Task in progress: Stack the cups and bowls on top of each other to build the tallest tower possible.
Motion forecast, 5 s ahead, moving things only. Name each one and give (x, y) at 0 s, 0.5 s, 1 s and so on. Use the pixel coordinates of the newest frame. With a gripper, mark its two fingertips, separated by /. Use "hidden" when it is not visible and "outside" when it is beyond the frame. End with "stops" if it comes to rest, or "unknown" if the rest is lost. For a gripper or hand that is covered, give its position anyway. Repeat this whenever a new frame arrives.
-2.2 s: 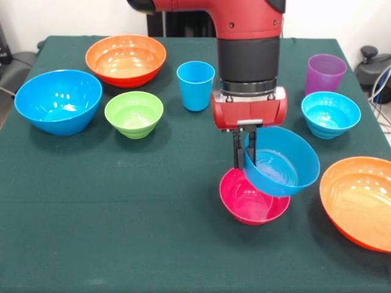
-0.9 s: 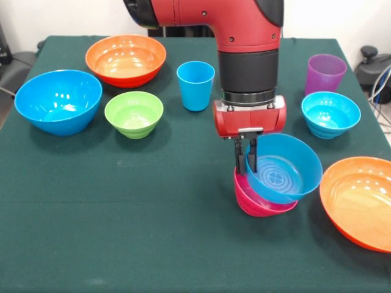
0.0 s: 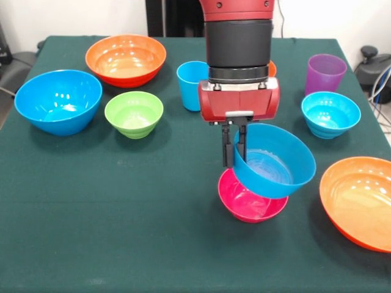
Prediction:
translucent blue bowl: (274, 161) (272, 160) (273, 161) (272, 166) (273, 169) (273, 169) (273, 169) (271, 169) (271, 169) (270, 170) (266, 175)
gripper: (239, 166)/(239, 166) (236, 165)/(236, 165) (237, 166)/(237, 166) (235, 172)/(235, 172) (238, 175)/(238, 175) (239, 175)/(239, 175) (239, 175)/(239, 175) (236, 175)/(236, 175) (236, 175)/(236, 175) (236, 175)/(236, 175) (232, 180)/(232, 180)

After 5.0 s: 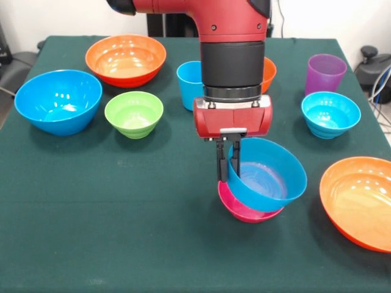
translucent blue bowl: (266, 175) (259, 185) (259, 187) (263, 188) stops
pink bowl: (253, 193) (253, 193) (254, 195) (259, 198) stops
gripper: (231, 181)/(231, 181) (224, 192)/(224, 192) (226, 194)/(226, 194) (234, 195)/(234, 195) (236, 196)/(221, 197) (240, 197)/(212, 198) (248, 198)/(220, 200) (262, 190)/(234, 193) (269, 172)/(240, 175) (273, 152)/(242, 155) (274, 146)/(241, 148)

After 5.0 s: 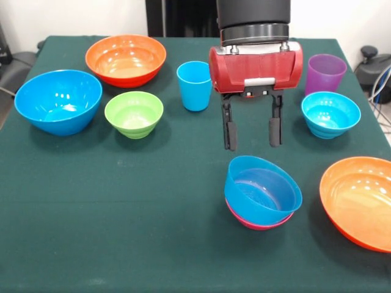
gripper: (274, 146)/(241, 149) (275, 144)/(243, 146) (288, 136)/(259, 139) (287, 130)/(259, 133) (273, 132)/(246, 135) (258, 132)/(232, 134) (231, 121)/(204, 122) (196, 115)/(168, 114) (191, 115)/(163, 114) (201, 116)/(174, 116) (206, 117)/(179, 117)

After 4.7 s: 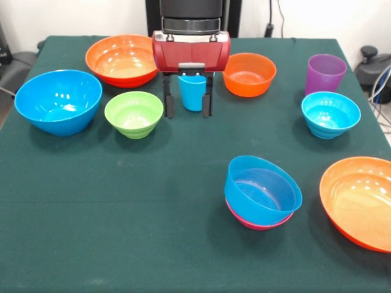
gripper: (204, 116)/(177, 117) (201, 117)/(173, 117) (185, 117)/(158, 117) (169, 116)/(142, 116) (178, 124)/(152, 125) (199, 136)/(174, 138) (198, 133)/(173, 136) (164, 103)/(139, 103) (158, 86)/(134, 86) (162, 87)/(138, 88) (162, 87)/(139, 87)

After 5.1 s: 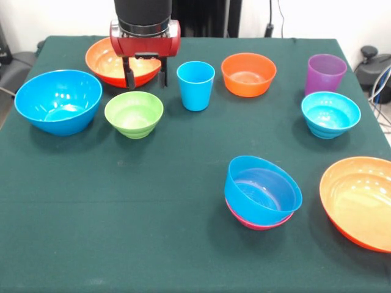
gripper: (162, 87)/(139, 87) (167, 84)/(144, 85) (170, 82)/(147, 83) (177, 98)/(155, 100) (187, 111)/(166, 113) (190, 114)/(169, 117) (189, 114)/(168, 117) (184, 112)/(163, 115) (177, 109)/(155, 111) (181, 107)/(160, 109) (184, 108)/(162, 111)

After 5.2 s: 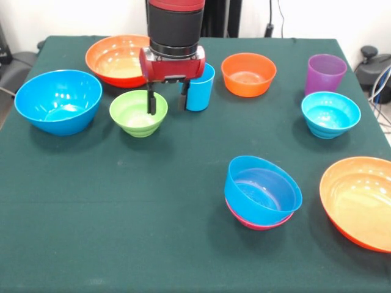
gripper: (183, 109)/(162, 111) (176, 113)/(154, 114) (170, 112)/(147, 114) (170, 112)/(147, 114) (170, 112)/(147, 114) (169, 112)/(146, 114) (167, 112)/(144, 113) (163, 111)/(141, 113) (159, 110)/(136, 111) (159, 110)/(136, 111) (165, 106)/(143, 108)

